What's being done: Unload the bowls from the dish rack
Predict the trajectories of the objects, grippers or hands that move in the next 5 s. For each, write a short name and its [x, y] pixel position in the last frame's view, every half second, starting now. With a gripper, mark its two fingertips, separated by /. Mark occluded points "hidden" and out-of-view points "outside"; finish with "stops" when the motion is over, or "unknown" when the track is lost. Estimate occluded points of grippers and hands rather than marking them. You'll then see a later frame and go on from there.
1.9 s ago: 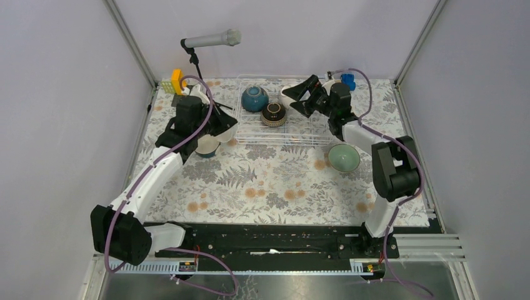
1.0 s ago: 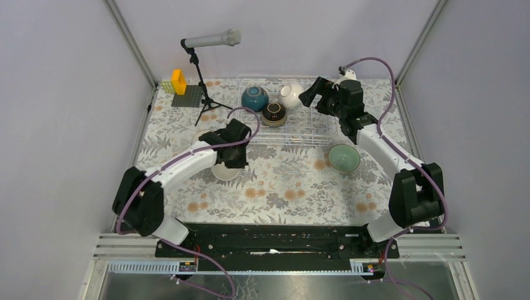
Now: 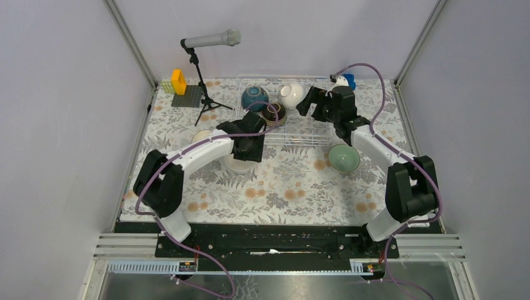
white bowl: [291, 96] [291, 97] [290, 98] [290, 97] [289, 97] [289, 98] [289, 98] [287, 94] [283, 91] [275, 91] [270, 87]
robot's left gripper: [246, 159]/[258, 161] [239, 147]/[258, 147] [219, 131]/[241, 125] [218, 129]/[239, 121] [221, 129]/[241, 122] [222, 129]/[242, 122] [222, 128]/[242, 121] [232, 124]/[249, 117] [249, 116]/[261, 109] [253, 113]/[263, 105] [258, 98]/[260, 92]
robot's right gripper: [297, 106]/[316, 111] [293, 92]/[311, 98] [292, 89]/[310, 96] [290, 89]/[306, 95] [289, 89]/[303, 95] [286, 88]/[303, 95] [288, 89]/[303, 95] [291, 85]/[306, 90] [284, 88]/[296, 94] [282, 84]/[288, 94] [280, 79]/[282, 89]

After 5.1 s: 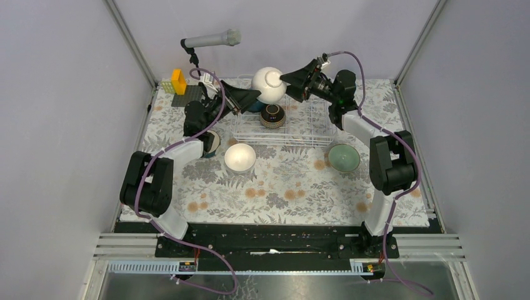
white bowl: [269, 85] [268, 80] [270, 82] [272, 83] [272, 89] [258, 104] [251, 125] [245, 147] [242, 155] stops
robot's left gripper: [259, 96]/[259, 90] [260, 88]/[259, 86] [264, 87]/[263, 85] [268, 85]/[268, 85] [272, 86]/[272, 86] [262, 100]/[262, 100] [260, 148]/[260, 148] [253, 159]/[253, 159] [254, 161]/[256, 161] [252, 159]/[260, 161] [248, 157]/[257, 159]
robot's right gripper: [281, 77]/[281, 87] [283, 73]/[279, 84] [285, 74]/[278, 87] [287, 75]/[279, 89] [287, 79]/[277, 96] [291, 82]/[285, 97] [287, 87]/[293, 99] [282, 96]/[293, 106] [280, 99]/[294, 105] [281, 100]/[296, 107] [275, 100]/[295, 102]

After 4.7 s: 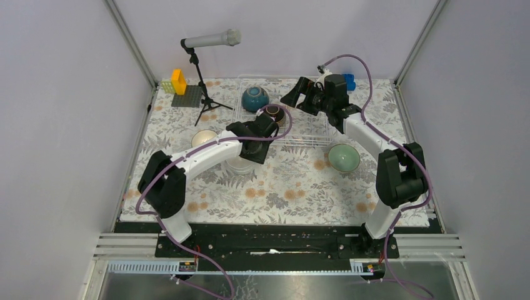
brown patterned bowl: [272, 116] [272, 116] [272, 116] [272, 116] [265, 120] [258, 123] [257, 123] [256, 123] stops
robot's left gripper: [251, 158]/[260, 161] [247, 159]/[256, 162] [247, 157]/[256, 160] [232, 140]/[247, 140] [225, 136]/[239, 134] [227, 136]/[241, 134] [226, 136]/[241, 134] [226, 136]/[241, 134] [225, 136]/[239, 134] [223, 136]/[238, 133] [222, 130]/[235, 125]
robot's right gripper: [281, 100]/[296, 106] [273, 103]/[294, 103] [272, 111]/[290, 110] [269, 107]/[284, 106] [270, 111]/[280, 110] [257, 122]/[271, 121] [260, 119]/[278, 121] [258, 118]/[275, 123] [259, 118]/[276, 121] [253, 118]/[271, 121] [251, 119]/[268, 126]

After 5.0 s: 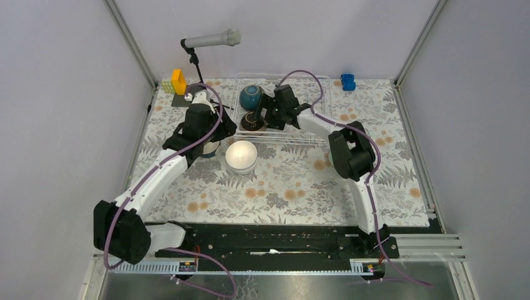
robot's left gripper: [222, 130]/[235, 125] [222, 124]/[235, 119] [225, 124]/[238, 120] [220, 117]/[233, 113] [222, 119]/[235, 115] stops
robot's right gripper: [251, 119]/[268, 126] [251, 118]/[267, 126] [252, 118]/[264, 126] [260, 112]/[273, 118] [262, 113]/[275, 118] [257, 113]/[270, 118] [253, 115]/[268, 123] [252, 114]/[267, 124] [253, 114]/[268, 123] [255, 115]/[265, 123] [260, 114]/[271, 122]

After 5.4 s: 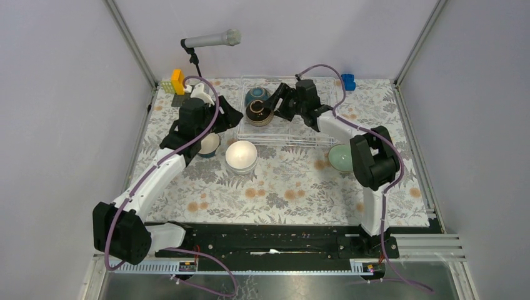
brown patterned bowl: [259, 114] [273, 104] [268, 93] [267, 92] [266, 95] [263, 101] [243, 118] [220, 141] [196, 164] [182, 173] [180, 166]
robot's left gripper: [229, 118]/[242, 114] [241, 113]/[255, 108] [253, 105]/[261, 100] [259, 101]/[263, 98] [264, 96]/[264, 95] [267, 97]/[267, 97] [251, 111]/[251, 111] [202, 131]/[202, 131] [194, 158]/[194, 158] [192, 164]/[192, 164] [188, 160]/[194, 154]
robot's right gripper: [263, 105]/[274, 112] [280, 97]/[286, 107] [280, 86]/[279, 95] [281, 85]/[278, 94] [280, 86]/[277, 96] [280, 87]/[276, 98] [277, 93]/[281, 103] [276, 99]/[287, 105] [274, 105]/[288, 110] [278, 102]/[294, 104] [278, 105]/[295, 106]

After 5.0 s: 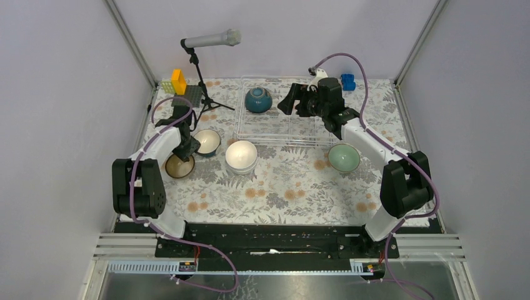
teal bowl: [258, 99] [258, 99] [258, 99] [258, 100] [260, 108] [262, 114] [263, 115] [264, 117] stops
robot's left gripper: [187, 159]/[194, 153] [185, 145]/[194, 135] [211, 142]/[222, 134] [213, 142]/[222, 133] [216, 143]/[224, 134] [216, 144]/[225, 135] [216, 143]/[225, 134] [216, 145]/[226, 136] [216, 145]/[226, 136] [223, 137]/[233, 128] [239, 119]/[251, 113]
robot's right gripper: [278, 106]/[295, 107] [265, 114]/[282, 113] [262, 96]/[277, 96] [261, 90]/[272, 91] [259, 101]/[270, 102] [260, 109]/[275, 109] [252, 96]/[273, 95] [256, 105]/[275, 104] [259, 107]/[277, 106] [262, 113]/[272, 112] [265, 116]/[280, 117]

